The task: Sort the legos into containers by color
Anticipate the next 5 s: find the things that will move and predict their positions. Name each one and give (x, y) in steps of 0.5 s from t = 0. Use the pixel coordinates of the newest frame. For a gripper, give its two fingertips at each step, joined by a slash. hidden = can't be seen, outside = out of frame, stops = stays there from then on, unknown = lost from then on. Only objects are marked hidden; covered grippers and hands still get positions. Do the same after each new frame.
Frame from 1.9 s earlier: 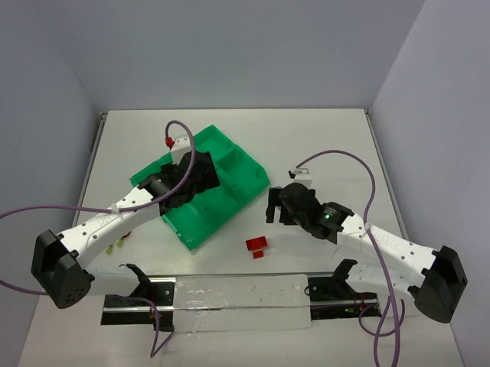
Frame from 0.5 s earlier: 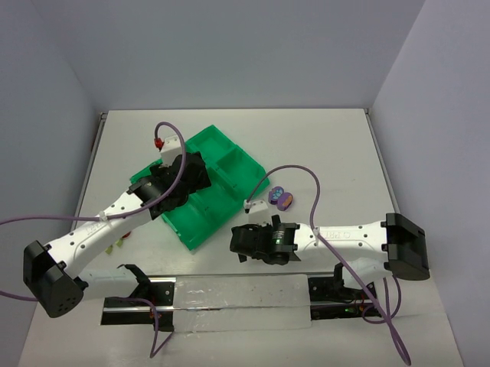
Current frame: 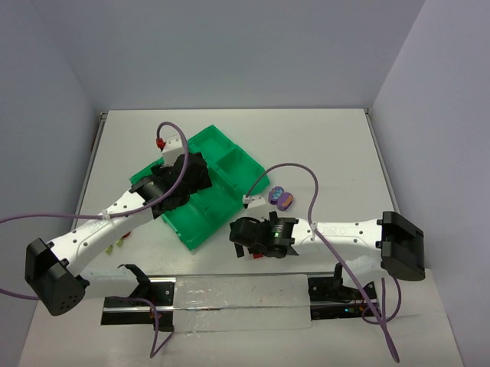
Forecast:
small red lego brick: (258, 254) (258, 254) (261, 235) (264, 214) (253, 192) (245, 184) (241, 181) (238, 180) stops
large red lego brick: hidden hidden hidden (259, 217) (246, 197) (237, 190) (231, 188) (228, 187) stops
small square lime lego brick: hidden hidden hidden hidden (246, 189) (241, 187) (236, 184) (233, 182) stops
robot's left gripper: (176, 184)/(203, 176) (177, 185)/(204, 177) (177, 185)/(204, 177) (180, 182)/(205, 174) (201, 167)/(216, 162) (219, 186)/(225, 182) (226, 185)/(225, 187) (228, 185)/(226, 184) (231, 185)/(229, 183) stops
robot's right gripper: (241, 245)/(268, 237) (243, 247)/(267, 240) (247, 246)/(266, 240) (254, 215)/(273, 212) (248, 189)/(263, 188) (239, 185)/(252, 184) (238, 178)/(248, 178) (235, 179)/(243, 179) stops

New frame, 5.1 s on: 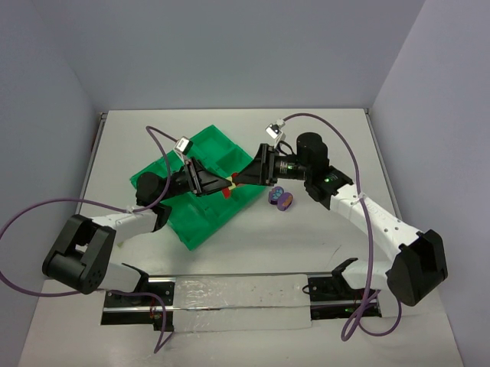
small red lego brick: (237, 180) (247, 171) (256, 164) (243, 162) (237, 171) (238, 175) (238, 175) hidden hidden hidden hidden
large red lego brick: (225, 188) (217, 185) (200, 175) (193, 177) (190, 177) (192, 179) (197, 179) stops
small square lime lego brick: (231, 183) (224, 180) (204, 168) (196, 170) (193, 171) (196, 172) (203, 174) (209, 176) (209, 179) (205, 174) (209, 179)
robot's left gripper: (233, 182)/(231, 181) (224, 177)/(223, 178) (193, 161)/(198, 161) (189, 170)/(194, 168) (189, 170)/(194, 168) (193, 173)/(199, 171) (208, 170)/(210, 173) (209, 172)/(210, 175) (209, 175)/(211, 178) (203, 170)/(208, 175) (206, 174)/(211, 182)
robot's right gripper: (233, 179)/(240, 180) (243, 172)/(254, 173) (254, 165)/(271, 166) (233, 158)/(250, 158) (226, 162)/(246, 161) (233, 165)/(253, 162) (228, 182)/(236, 174) (222, 182)/(225, 176) (222, 179)/(230, 170) (226, 178)/(238, 185) (218, 171)/(226, 182)

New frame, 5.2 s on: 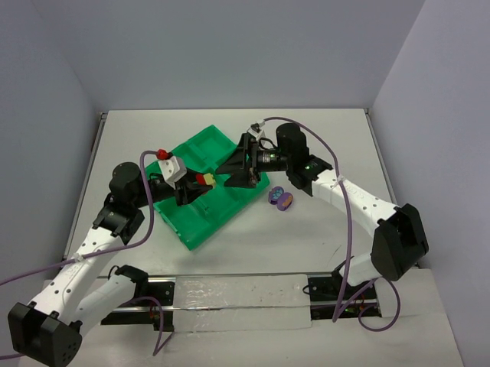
large red lego brick: (201, 180) (203, 182) (203, 181) (203, 181) (206, 182) (212, 180) (213, 180) (213, 180) (214, 180) (226, 164) (244, 144)
small square lime lego brick: (210, 180) (212, 181) (212, 181) (211, 181) (215, 181) (221, 179) (221, 179) (221, 179) (229, 179) hidden hidden
robot's left gripper: (208, 176)/(212, 185) (209, 177)/(213, 186) (210, 177)/(213, 186) (210, 173)/(216, 188) (207, 168)/(218, 194) (206, 172)/(216, 194) (211, 173)/(219, 190) (213, 173)/(219, 188) (214, 177)/(218, 185) (217, 169)/(221, 177) (243, 146)/(250, 146)
robot's right gripper: (216, 171)/(224, 183) (211, 176)/(217, 186) (207, 179)/(211, 186) (207, 180)/(209, 185) (212, 180)/(214, 185) (217, 178)/(219, 182) (218, 179)/(219, 183) (218, 179)/(220, 184) (218, 179)/(220, 184) (252, 171)/(254, 176) (281, 179)/(288, 182)

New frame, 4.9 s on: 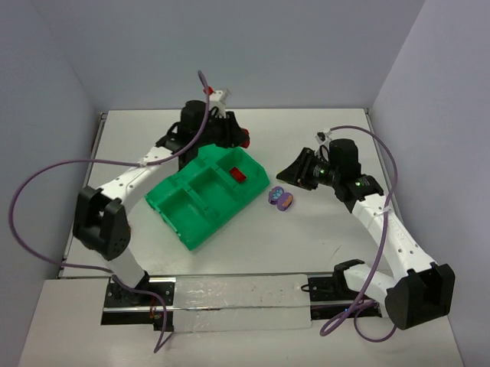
large red lego brick: (244, 138) (242, 160) (240, 167) hidden hidden (246, 182) hidden hidden hidden hidden hidden
robot's left gripper: (241, 136)/(248, 137) (238, 154)/(246, 154) (227, 157)/(248, 155) (154, 169)/(179, 157) (122, 212)/(142, 190) (111, 221)/(131, 200) (101, 224)/(116, 201) (102, 229)/(108, 206) (103, 224)/(113, 202) (103, 220)/(115, 198) (108, 229)/(109, 204)
robot's right gripper: (278, 176)/(284, 179) (287, 182)/(294, 185) (288, 184)/(295, 187) (230, 190)/(239, 189) (206, 194)/(222, 190) (202, 190)/(222, 184) (218, 188)/(240, 182) (227, 190)/(249, 184) (230, 192)/(252, 185) stops

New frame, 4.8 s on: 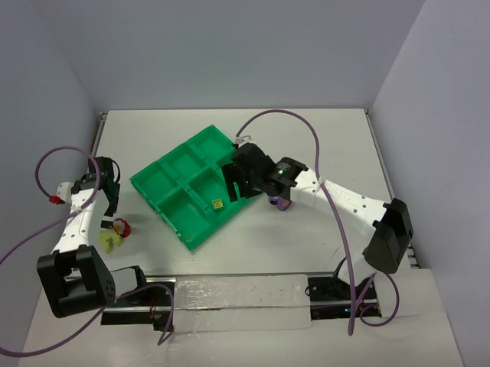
red, white and lime lego stack: (118, 232) (118, 232) (118, 232) (118, 232) (118, 232) (118, 232) (118, 232) (120, 227) (122, 205) (151, 165) (194, 161)
curved lime lego brick: (106, 242) (106, 242) (106, 242) (106, 242) (106, 242) (106, 242) (106, 242) (109, 238) hidden (148, 144) (196, 147)
robot's left gripper: (105, 224)/(110, 199) (114, 232)/(109, 208) (124, 232)/(118, 209) (126, 234)/(119, 211) (126, 235)/(119, 213) (125, 236)/(117, 215) (124, 236)/(116, 218) (124, 233)/(119, 218) (122, 207)/(125, 189) (144, 174)/(159, 163) (181, 172)/(197, 171)
robot's right gripper: (230, 193)/(252, 186) (233, 198)/(255, 190) (236, 198)/(258, 191) (238, 199)/(260, 191) (238, 200)/(260, 192) (238, 200)/(260, 192) (238, 201)/(260, 193) (237, 201)/(259, 193) (239, 192)/(262, 185) (249, 170)/(273, 166) (245, 151)/(266, 154)

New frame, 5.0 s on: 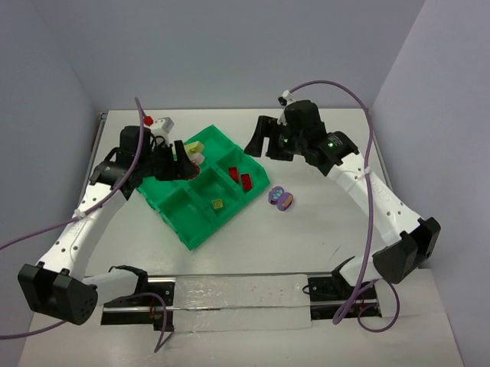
red, white and lime lego stack: (194, 161) (217, 167) (219, 167) (219, 167) (218, 166) (218, 167) (216, 167) (213, 167) (207, 166) (195, 164) (187, 163)
curved lime lego brick: (196, 147) (221, 157) (223, 156) (223, 156) (222, 155) (222, 156) (221, 156) (224, 154) (231, 150) (232, 165) (226, 190)
robot's left gripper: (181, 172)/(197, 171) (205, 177)/(219, 181) (206, 175)/(221, 179) (205, 174)/(220, 178) (204, 173)/(220, 177) (204, 173)/(220, 178) (203, 176)/(218, 181) (201, 176)/(217, 181) (199, 175)/(215, 180) (178, 174)/(196, 175) (174, 174)/(193, 173)
robot's right gripper: (245, 151)/(266, 154) (224, 155)/(240, 161) (218, 156)/(234, 162) (215, 153)/(226, 159) (214, 154)/(221, 159) (214, 153)/(222, 159) (216, 151)/(223, 157) (217, 151)/(222, 156) (228, 143)/(232, 148) (235, 155)/(242, 157) (220, 188)/(228, 189)

